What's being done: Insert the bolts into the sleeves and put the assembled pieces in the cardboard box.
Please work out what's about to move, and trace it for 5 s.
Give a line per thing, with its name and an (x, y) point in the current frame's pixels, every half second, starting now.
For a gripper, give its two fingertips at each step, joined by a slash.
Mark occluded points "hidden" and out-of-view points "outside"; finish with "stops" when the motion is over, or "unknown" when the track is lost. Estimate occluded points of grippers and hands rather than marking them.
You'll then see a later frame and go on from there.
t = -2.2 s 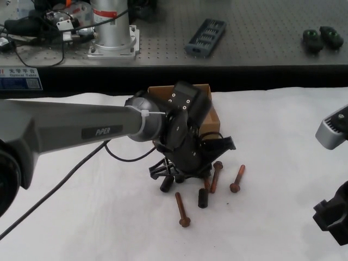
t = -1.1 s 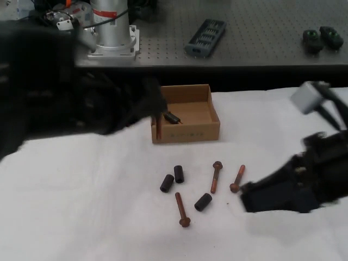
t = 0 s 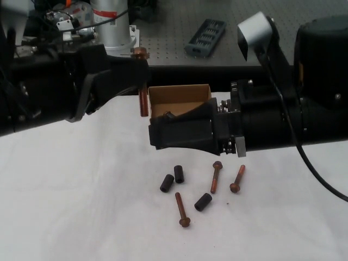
rusty bolt: (142, 81) (145, 79) (148, 76) (149, 75) (149, 76) (150, 78) (153, 77) (156, 82) (158, 90) (160, 98) (163, 103)
black sleeve: (159, 133) (159, 136) (158, 139) (156, 133) (154, 127) (153, 125) (161, 120) (167, 120) (169, 126) (171, 132) (171, 132)
robot's left gripper: (140, 68)/(143, 66) (143, 71)/(146, 68) (148, 74)/(151, 72) (148, 63)/(151, 60) (148, 62)/(150, 60) (149, 64)/(152, 61) (151, 66)/(153, 63) (152, 74)/(154, 71) (156, 83)/(159, 81) (158, 90)/(160, 88) (158, 92)/(161, 90)
robot's right gripper: (157, 130)/(160, 130) (156, 134)/(158, 134) (155, 138)/(157, 138) (153, 132)/(155, 131) (152, 124)/(154, 123) (151, 123)/(153, 123) (155, 116)/(157, 116) (167, 119)/(168, 119) (169, 127)/(169, 126) stops

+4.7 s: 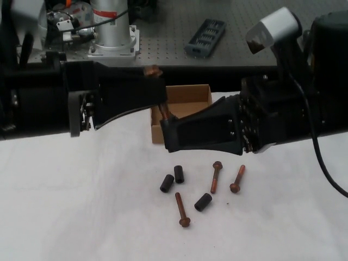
rusty bolt: (161, 101) (164, 105) (175, 126) (188, 117) (182, 100) (175, 84) (182, 99) (174, 113) (173, 116) stops
black sleeve: (172, 134) (171, 130) (174, 117) (185, 107) (180, 93) (175, 79) (182, 95) (173, 111) (171, 114) stops
robot's left gripper: (158, 91)/(160, 89) (159, 92)/(161, 91) (158, 112)/(170, 104) (131, 106)/(142, 97) outside/(17, 155) outside outside outside outside outside/(1, 182) outside/(1, 182)
robot's right gripper: (169, 129)/(169, 128) (168, 124)/(168, 123) (169, 114)/(169, 113) (183, 107)/(185, 107) (174, 54)/(176, 56) (171, 78)/(175, 80) (180, 91)/(185, 93) (181, 85)/(192, 88) (226, 88)/(239, 86) (267, 149)/(279, 144) (266, 143)/(276, 134)

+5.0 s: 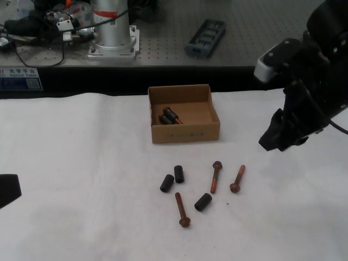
rusty bolt: (238, 179) (238, 179) (238, 179) (238, 179) (239, 180) (246, 184) (252, 187) (263, 178) (281, 150) (310, 136) (318, 130)
robot's left gripper: outside/(1, 182) outside/(1, 182) outside/(1, 183) outside/(1, 183) outside/(1, 183) outside/(0, 183) outside outside (37, 161)/(62, 161) (120, 151)/(140, 155) (145, 151)/(163, 156)
robot's right gripper: (266, 143)/(276, 134) (263, 124)/(260, 106) (257, 157)/(247, 142) (243, 178)/(232, 166) (243, 181)/(232, 169) (242, 187)/(235, 181) (245, 184)/(244, 181) (255, 172)/(256, 170) (275, 144)/(276, 142) (301, 130)/(303, 127) (313, 125)/(315, 122)

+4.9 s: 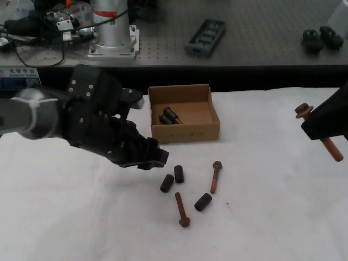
rusty bolt: (319, 132) (315, 124) (315, 124) (315, 124) (315, 124) (315, 124) (315, 124) (287, 93) (192, 79) (151, 60) (150, 54)
black sleeve: (167, 183) (167, 183) hidden hidden hidden hidden hidden (152, 192) (152, 142) (152, 126) (153, 114)
robot's left gripper: (143, 150)/(161, 154) (157, 166)/(174, 172) (163, 171)/(180, 180) (160, 179)/(177, 188) (162, 176)/(179, 185) (165, 177)/(172, 180) (168, 186)/(176, 189) (153, 181)/(161, 185) (155, 139)/(161, 143) (149, 123)/(154, 126) (149, 110)/(154, 112)
robot's right gripper: (313, 125)/(315, 122) (310, 118)/(312, 116) (309, 116)/(311, 113) (309, 116)/(311, 113) (309, 116)/(311, 113) (309, 116)/(311, 113) (309, 116)/(311, 113) (294, 94)/(296, 92) (195, 65)/(197, 66) (146, 36)/(148, 36) (147, 35)/(149, 36)

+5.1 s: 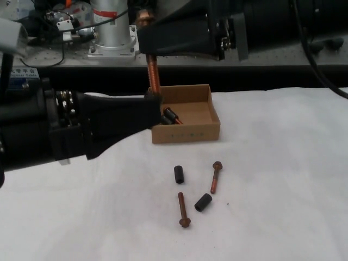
rusty bolt: (150, 53) (149, 49) (147, 42) (146, 48) (143, 55) (134, 65) (149, 83) (180, 103) (190, 110) (200, 117) (204, 120)
black sleeve: (153, 111) (151, 99) (146, 89) (144, 84) (141, 77) (135, 67) (152, 74) (184, 97) (193, 106) (202, 115) (206, 119)
robot's left gripper: (149, 110)/(154, 112) (145, 95)/(150, 97) (139, 83)/(145, 84) (137, 78)/(143, 79) (135, 69)/(141, 70) (130, 58)/(137, 60) (137, 67)/(144, 70) (182, 89)/(189, 90) (192, 91)/(198, 91) (187, 93)/(201, 93) (178, 87)/(179, 87)
robot's right gripper: (147, 35)/(149, 36) (146, 29)/(148, 31) (147, 25)/(149, 27) (148, 32)/(150, 34) (147, 39)/(149, 40) (142, 37)/(156, 52) (190, 94)/(203, 100) (313, 153)/(314, 152) (311, 148)/(312, 147) stops

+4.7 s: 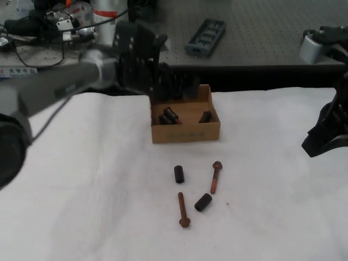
rusty bolt: (216, 177) (216, 177) (216, 177) (216, 177) (216, 177) (216, 177) (216, 177) (216, 177) (220, 173) (227, 166) (234, 159)
robot's left gripper: (189, 93)/(199, 92) (162, 94)/(163, 94) (115, 152)/(115, 152) (59, 235)/(60, 235) (31, 211)/(31, 212) (31, 211)/(31, 211) (34, 192)/(35, 192) (25, 188)/(26, 188) (23, 187)/(24, 188) (20, 186)/(20, 186) (20, 186)/(20, 186)
robot's right gripper: (311, 147)/(312, 147) (311, 147)/(312, 147) (311, 147)/(312, 147) (279, 116)/(281, 116) (197, 145)/(213, 147) (202, 169)/(216, 170) (210, 165)/(225, 165) (210, 171)/(224, 171) (207, 172)/(221, 173) (215, 178)/(217, 178) (217, 175)/(220, 174)

